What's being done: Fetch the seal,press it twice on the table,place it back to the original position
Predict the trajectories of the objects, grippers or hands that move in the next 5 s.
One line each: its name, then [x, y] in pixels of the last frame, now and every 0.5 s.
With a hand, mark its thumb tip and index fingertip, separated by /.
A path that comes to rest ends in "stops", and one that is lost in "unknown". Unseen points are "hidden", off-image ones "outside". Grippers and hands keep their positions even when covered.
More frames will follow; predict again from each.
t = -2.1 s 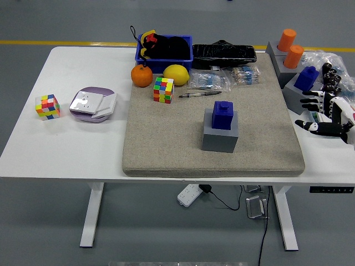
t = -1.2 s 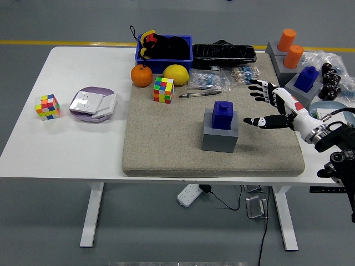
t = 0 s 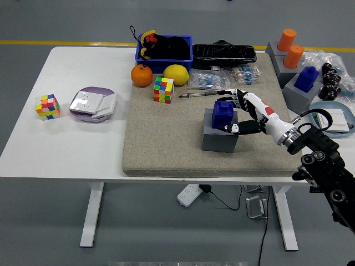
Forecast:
blue block seal: [222, 116] [222, 116] [225, 112] [235, 103] [263, 96] [271, 117] [266, 129] [268, 132] [271, 95] [247, 89] [230, 100]
five-fingered robot hand: [218, 128]/[217, 93] [220, 126]/[217, 99] [224, 120]/[221, 95] [234, 111]/[232, 84] [261, 104]/[263, 77] [269, 124]/[270, 100] [263, 136]/[263, 111] [265, 139]/[266, 115] [269, 103]/[271, 76] [246, 98]/[247, 69] [231, 109]/[228, 81]

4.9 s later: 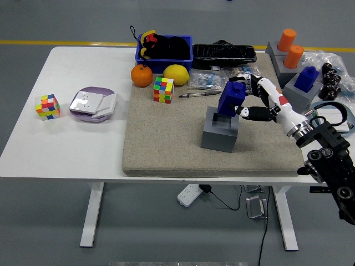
blue block seal: [231, 99] [226, 107] [226, 112] [225, 114] stops
five-fingered robot hand: [232, 107]/[230, 79] [226, 115]/[223, 88] [225, 120]/[222, 94] [224, 121]/[220, 95] [221, 122]/[217, 96] [220, 124]/[217, 98] [220, 125]/[218, 98] [219, 129]/[219, 95] [218, 128]/[223, 90] [226, 123]/[232, 85] [272, 104]/[284, 73]

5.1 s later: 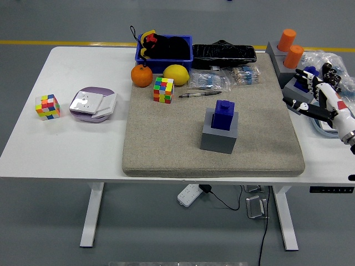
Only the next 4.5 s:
five-fingered robot hand: [283, 99]/[296, 70] [342, 85]/[354, 62] outside outside outside outside outside outside outside outside

